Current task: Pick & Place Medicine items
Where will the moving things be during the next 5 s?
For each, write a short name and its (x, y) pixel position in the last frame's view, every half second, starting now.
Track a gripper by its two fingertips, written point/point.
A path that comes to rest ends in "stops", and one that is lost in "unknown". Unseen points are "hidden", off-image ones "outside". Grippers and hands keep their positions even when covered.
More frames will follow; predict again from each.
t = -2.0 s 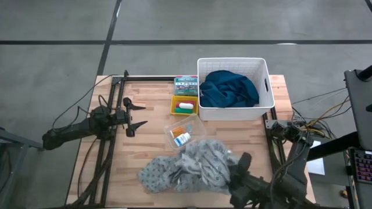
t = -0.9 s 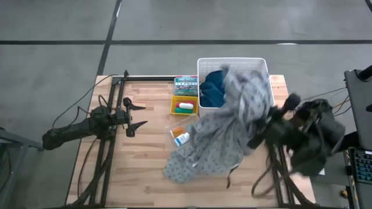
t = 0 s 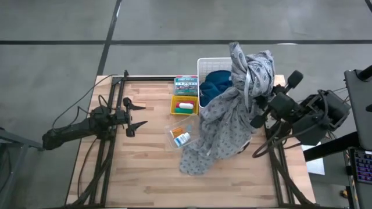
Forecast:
grey patterned hospital gown: (230, 114) (222, 113) (220, 109) (220, 113) (219, 121) stops
robot's right gripper: (250, 85)/(252, 82) (240, 82)/(242, 79) (237, 61)/(239, 59) (239, 65)/(241, 63) (243, 82)/(245, 81) (243, 91)/(244, 90) (238, 91)/(239, 90) (236, 95)/(237, 94) (234, 97)/(235, 96) (233, 98)/(236, 96) (231, 98)/(236, 94)

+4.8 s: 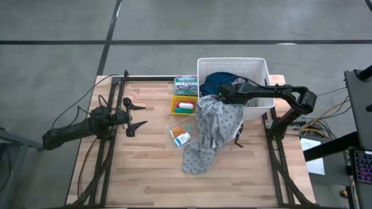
robot's right gripper: (232, 98)/(237, 95) (231, 98)/(237, 93) (233, 89)/(240, 85) (233, 81)/(240, 78) (224, 87)/(228, 82) (216, 116)/(219, 106) (205, 145)/(208, 135) (204, 158)/(204, 150) (210, 172)/(210, 165) (209, 167)/(209, 161) (206, 163)/(206, 155)

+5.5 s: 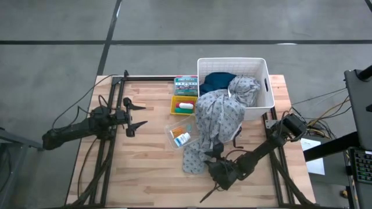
grey patterned hospital gown: (220, 120) (220, 120) (220, 120) (223, 116) (229, 110) (234, 105) (234, 100) (234, 95) (235, 98) (235, 95) (234, 95)
robot's right gripper: (204, 160)/(204, 153) (204, 158)/(204, 156) (204, 157)/(204, 157) (204, 147)/(204, 147) (222, 113)/(222, 113) (250, 69)/(250, 69) (246, 54)/(246, 54) (235, 56)/(235, 56) (229, 70)/(229, 70) (225, 79)/(225, 79) (224, 84)/(224, 84)

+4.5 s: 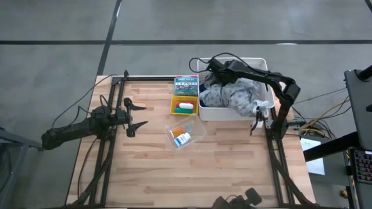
robot's right gripper: (225, 79)/(225, 79) (224, 84)/(224, 84) (225, 82)/(225, 82) (225, 81)/(225, 81) (224, 82)/(224, 82) (222, 84)/(222, 84) (221, 84)/(221, 84) (218, 86)/(223, 83) (217, 82)/(223, 78) (213, 69)/(220, 64) (217, 95)/(222, 88)

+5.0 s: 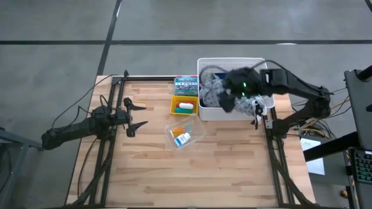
robot's right gripper: (217, 95)/(222, 88) (227, 125)/(230, 116) (240, 132)/(242, 122) (236, 104)/(238, 95) (236, 90)/(239, 82) (238, 82)/(243, 75) (235, 77)/(241, 70) (231, 78)/(236, 71) (227, 77)/(231, 70) (224, 75)/(229, 69) (222, 72)/(227, 66)

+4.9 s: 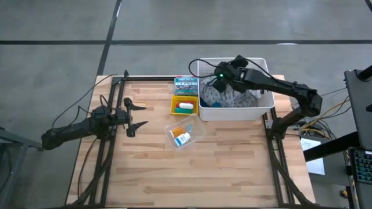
robot's right gripper: (222, 72)/(228, 65) (222, 71)/(229, 64) (224, 79)/(229, 72) (224, 81)/(230, 74) (214, 93)/(218, 85) (195, 118)/(198, 109) (197, 141)/(197, 138) (208, 148)/(208, 148) (221, 150)/(221, 150) (234, 148)/(234, 148) (238, 148)/(238, 148)

